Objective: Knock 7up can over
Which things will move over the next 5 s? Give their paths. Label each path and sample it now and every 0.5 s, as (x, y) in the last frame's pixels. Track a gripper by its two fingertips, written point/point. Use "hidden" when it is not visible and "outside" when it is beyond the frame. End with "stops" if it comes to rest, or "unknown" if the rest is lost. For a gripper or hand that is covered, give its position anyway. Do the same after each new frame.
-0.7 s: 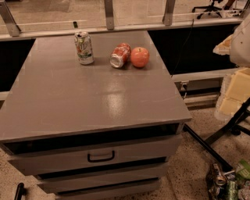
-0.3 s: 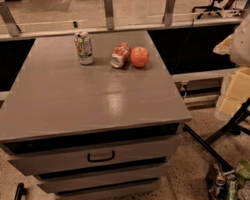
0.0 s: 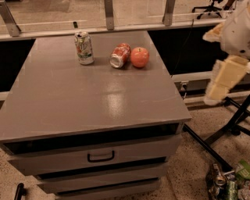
robot gripper with yellow fingers: (211, 102)/(204, 37) (174, 73)/(170, 13) (144, 58)/(143, 5) (118, 49)/(120, 4) (105, 46)/(110, 7) (98, 45)/(107, 10) (91, 46)/(102, 13) (85, 48)/(95, 15) (78, 50)/(88, 18) (76, 51)/(85, 25) (74, 48)/(80, 34)

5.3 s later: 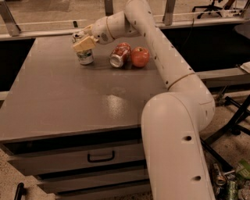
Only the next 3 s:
white and green 7up can: (83, 48) (78, 47) (71, 46) (68, 49) (68, 55) (68, 63) (69, 71)
robot gripper with yellow fingers: (73, 48)/(78, 34) (69, 50)/(73, 36) (63, 53)/(66, 39) (60, 57)/(63, 43) (59, 63)/(62, 49) (59, 71)/(61, 57) (58, 79)/(61, 64)

